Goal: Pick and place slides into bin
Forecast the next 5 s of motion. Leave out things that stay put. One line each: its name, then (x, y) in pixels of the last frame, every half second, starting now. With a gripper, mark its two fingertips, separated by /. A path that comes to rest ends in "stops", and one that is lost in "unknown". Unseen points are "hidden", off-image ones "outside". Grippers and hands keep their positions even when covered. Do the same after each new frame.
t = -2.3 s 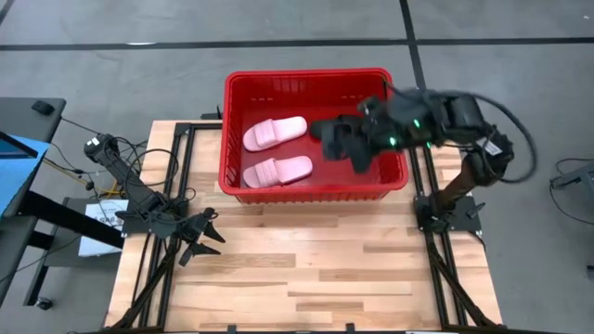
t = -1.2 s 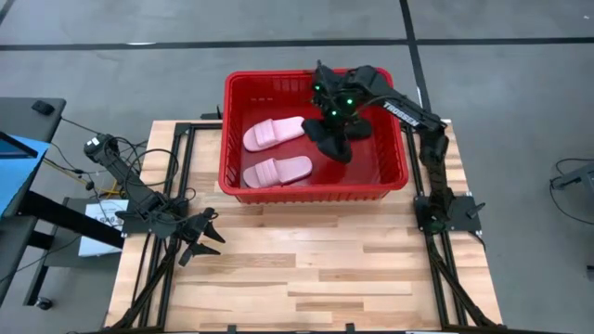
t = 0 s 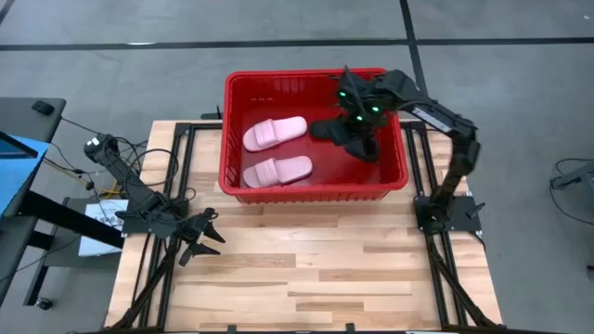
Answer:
black slide sandal: (355, 143) (356, 149) (353, 153) (349, 158) (345, 163) stops
robot's right gripper: (346, 143)/(346, 143) (349, 150)/(349, 150) (337, 151)/(337, 151) (335, 152)/(335, 152) (327, 152)/(336, 149) (321, 155)/(331, 151) (302, 119)/(305, 109) (373, 173)/(360, 155) (374, 244)/(358, 228) (428, 316)/(410, 307) (391, 308)/(377, 298)

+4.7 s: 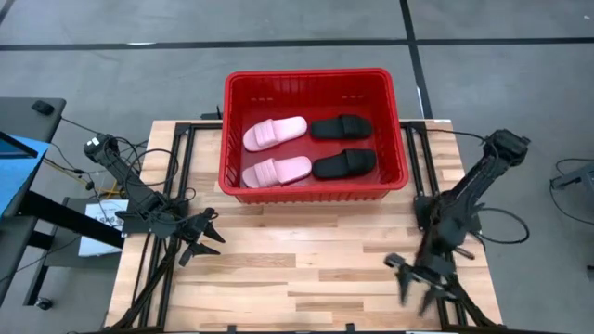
robot's right gripper: (421, 319)/(404, 309) (369, 293)/(358, 282) (384, 289)/(369, 284) (400, 282)/(386, 276) (376, 269)/(366, 260) stops

